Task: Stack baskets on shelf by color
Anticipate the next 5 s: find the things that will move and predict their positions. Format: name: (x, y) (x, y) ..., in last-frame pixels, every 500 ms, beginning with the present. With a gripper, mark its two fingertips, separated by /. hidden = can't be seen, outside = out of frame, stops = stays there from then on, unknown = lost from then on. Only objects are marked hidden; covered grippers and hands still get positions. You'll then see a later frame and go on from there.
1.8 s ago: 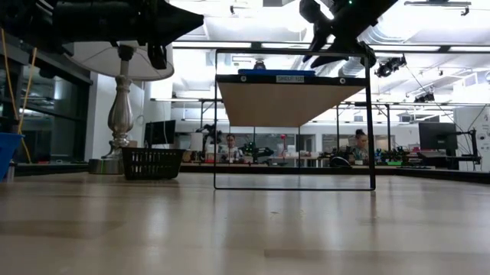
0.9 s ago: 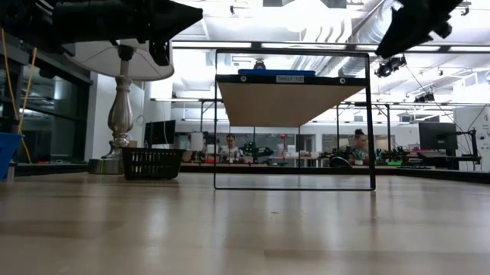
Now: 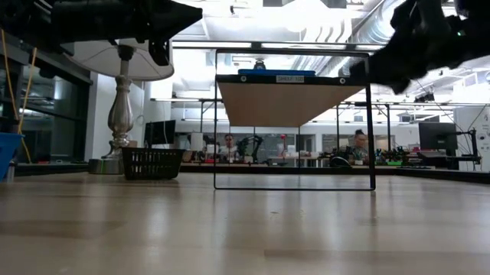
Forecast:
blue plastic basket: (3, 155) (3, 155) (3, 155) (3, 155) (3, 155) (3, 155) (3, 155) (3, 155) (1, 151) (32, 101) (85, 22)
robot's left gripper: (200, 12)/(200, 12) (197, 4)/(197, 4) outside (61, 69)/(60, 61) outside outside outside outside outside outside (53, 27)/(53, 27)
robot's right gripper: (350, 72)/(349, 79) (349, 44)/(345, 52) (349, 45)/(345, 52) (349, 45)/(345, 52) (347, 47)/(344, 54) stops

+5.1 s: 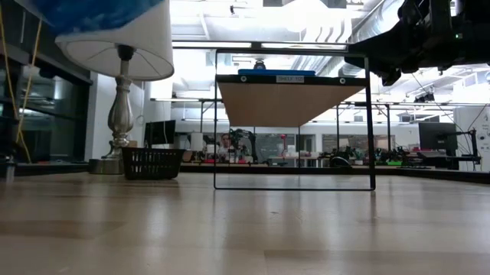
blue plastic basket: (96, 6) (198, 3) (269, 22) (274, 48) (273, 52) (275, 60) (275, 74) (276, 76) stops
robot's left gripper: (75, 3)/(75, 3) outside (245, 26)/(245, 26) (240, 48)/(240, 48) (239, 47)/(240, 46) (242, 60)/(245, 58) (234, 25)/(242, 19) (256, 11)/(257, 10) (275, 53)/(275, 53) (271, 63)/(271, 63) (267, 4)/(267, 4)
robot's right gripper: (347, 50)/(344, 57) (347, 49)/(344, 56) (347, 49)/(344, 56) (347, 49)/(344, 57) (347, 47)/(344, 55) (347, 46)/(344, 54) (347, 46)/(344, 54) (348, 35)/(344, 44) stops

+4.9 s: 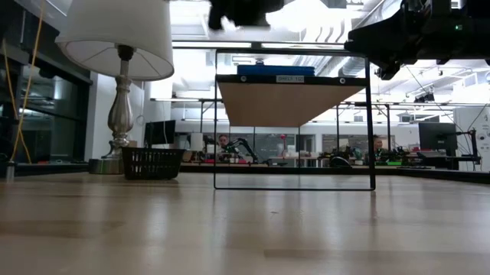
black plastic basket: (153, 163) (153, 163) (153, 163) (153, 163) (153, 163) (153, 163) (153, 163) (145, 158) (177, 95) (209, 33) (250, 20)
robot's left gripper: (268, 27)/(268, 27) outside (195, 82)/(195, 82) (171, 127)/(171, 127) (159, 135)/(160, 137) (153, 147)/(153, 151) (147, 165)/(146, 173) (138, 156)/(138, 157) (107, 43)/(107, 43) (133, 1)/(133, 1) (207, 25)/(207, 25)

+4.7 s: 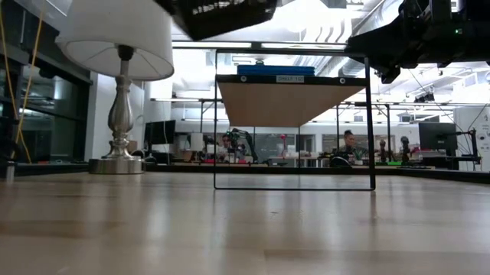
black plastic basket: (222, 8) (268, 28) (292, 30) (298, 44) (301, 47) (303, 50) stops
robot's left gripper: (170, 13)/(170, 13) (219, 36)/(219, 36) (241, 44)/(241, 44) (246, 46)/(243, 49) (257, 38)/(243, 50) (241, 19)/(231, 31) outside (176, 17)/(176, 17) (171, 15)/(171, 15) (171, 16)/(171, 16) (171, 20)/(171, 20)
robot's right gripper: (347, 43)/(344, 51) (347, 46)/(344, 54) (346, 47)/(344, 55) (346, 47)/(344, 55) (346, 47)/(344, 55) (346, 47)/(344, 55) (346, 44)/(344, 52) (348, 33)/(345, 42) (417, 4)/(407, 24) outside outside

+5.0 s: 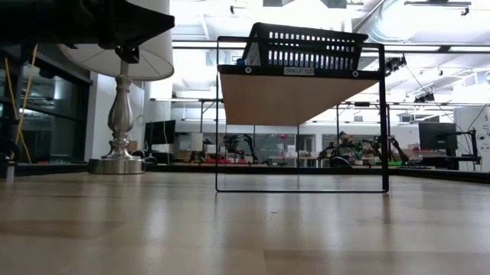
black plastic basket: hidden hidden hidden hidden hidden (309, 9) (303, 19) (301, 26) (301, 40) stops
robot's right gripper: outside outside outside outside outside (341, 17)/(341, 17) (338, 34)/(338, 34) (336, 32)/(336, 33) outside/(335, 9) (359, 19)/(363, 22) (353, 25)/(353, 25)

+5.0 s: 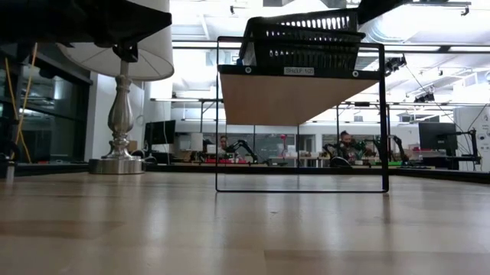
black plastic basket: (300, 40) (299, 43) (299, 44) (300, 46) (301, 47) (301, 49) (299, 51) stops
robot's left gripper: (168, 17)/(168, 17) (168, 17)/(168, 17) (168, 17)/(168, 17) (194, 9)/(194, 9) outside (257, 21)/(257, 21) (242, 3)/(242, 3) outside outside outside outside
robot's right gripper: (353, 25)/(353, 25) (319, 32)/(319, 32) (315, 20)/(315, 20) (353, 16)/(353, 16) (365, 34)/(365, 34) (363, 33)/(363, 33) (372, 43)/(372, 43) (390, 46)/(390, 46) (347, 5)/(347, 5) (347, 30)/(347, 30) (348, 34)/(348, 34)

